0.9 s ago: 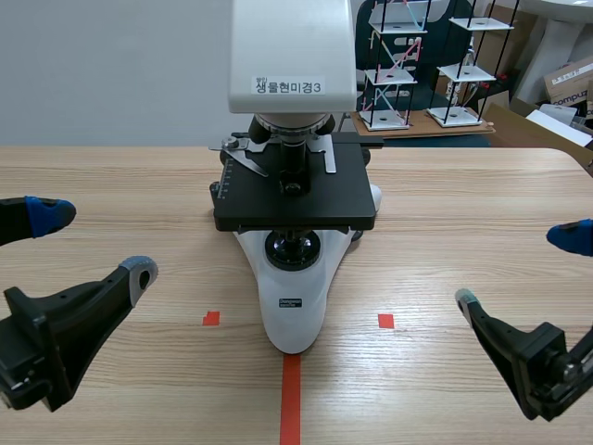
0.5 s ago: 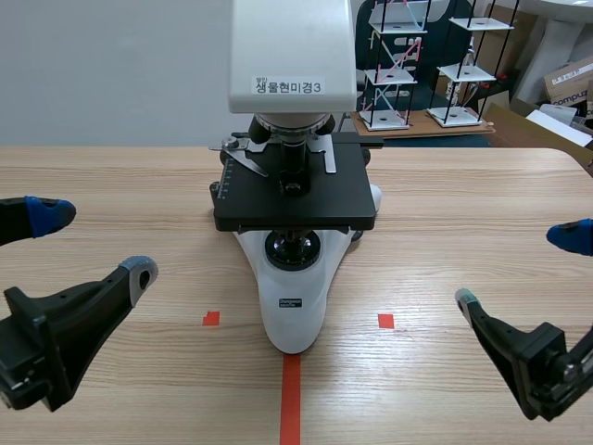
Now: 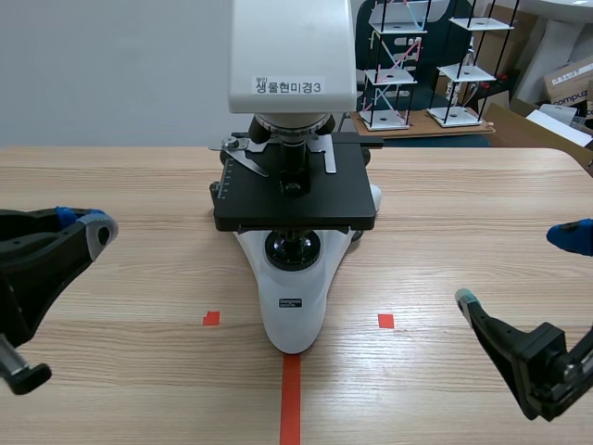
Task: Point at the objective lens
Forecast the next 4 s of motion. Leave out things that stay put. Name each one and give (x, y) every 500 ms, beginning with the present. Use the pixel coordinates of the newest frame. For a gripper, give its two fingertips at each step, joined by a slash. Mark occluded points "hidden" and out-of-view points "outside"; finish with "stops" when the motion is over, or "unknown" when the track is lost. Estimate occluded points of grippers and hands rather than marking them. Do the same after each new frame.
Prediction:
left gripper: (102, 219)/(111, 224) (156, 198)/(163, 203) (200, 188)/(208, 192) (240, 185)/(247, 188) (265, 179)/(273, 182) (271, 168)/(278, 170) (272, 163)/(279, 165) stops

